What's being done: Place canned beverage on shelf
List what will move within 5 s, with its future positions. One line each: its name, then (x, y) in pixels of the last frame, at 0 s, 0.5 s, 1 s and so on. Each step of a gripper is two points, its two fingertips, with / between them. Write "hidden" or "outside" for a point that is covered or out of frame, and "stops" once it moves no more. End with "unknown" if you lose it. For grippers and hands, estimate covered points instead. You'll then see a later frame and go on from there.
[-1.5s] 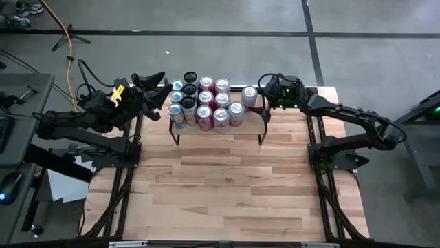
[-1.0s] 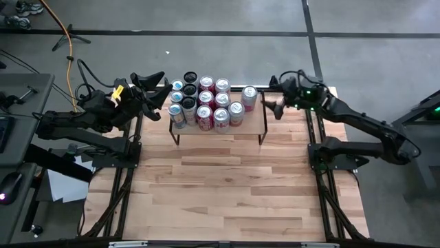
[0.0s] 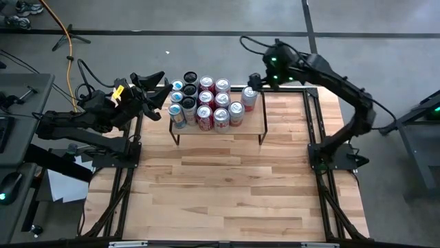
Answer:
robot's right gripper: (249, 84)/(263, 81) (243, 92)/(259, 89) (246, 95)/(260, 90) (247, 100)/(251, 89) (249, 101)/(251, 87) (248, 91)/(252, 77) (256, 85)/(268, 77) (245, 88)/(259, 85) (246, 90)/(261, 87) (245, 94)/(260, 90) (243, 98)/(252, 90)

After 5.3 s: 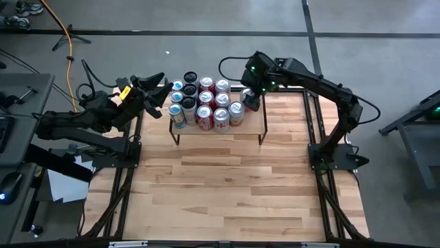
silver and red soda can: (247, 100) (248, 100) (248, 100) (248, 100) (247, 100) (246, 100) (245, 99) (243, 99) (241, 99) (239, 99) (237, 99)
robot's right gripper: (244, 101)/(248, 90) (245, 102)/(250, 88) (247, 87)/(259, 79) (243, 84)/(260, 81) (241, 90)/(257, 89) (240, 90)/(257, 88) (239, 94)/(255, 92) (242, 94)/(253, 90) (241, 95)/(246, 87) (237, 99)/(241, 90) (236, 99)/(240, 88)

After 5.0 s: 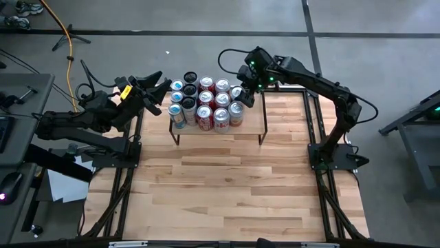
robot's left gripper: (162, 72)/(168, 79) (162, 72)/(168, 79) (162, 72)/(168, 79) (162, 72)/(168, 79) (162, 72)/(168, 79) (174, 88)/(177, 99) (160, 109)/(160, 110) (156, 119)/(156, 119) (163, 123)/(163, 123) (167, 126)/(167, 126) (168, 127)/(168, 127)
robot's right gripper: (236, 99)/(240, 88) (235, 98)/(240, 88) (235, 98)/(239, 88) (235, 99)/(239, 87) (239, 85)/(244, 69) (260, 91)/(262, 76) (260, 86)/(265, 76) (263, 107)/(267, 96) (300, 119)/(300, 117) (282, 134)/(282, 134) (288, 134)/(288, 134)

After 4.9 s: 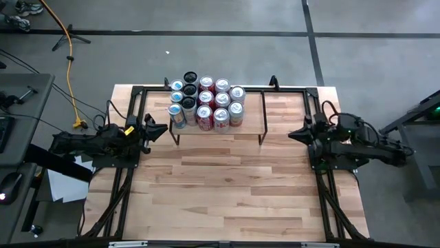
robot's left gripper: (168, 127)/(168, 127) (168, 127)/(168, 127) (168, 127)/(168, 127) (168, 127)/(168, 127) (170, 129)/(170, 129) (173, 133)/(173, 134) (173, 138)/(173, 138) stops
robot's right gripper: (287, 135)/(287, 135) (285, 136)/(285, 136) (275, 143)/(275, 143) stops

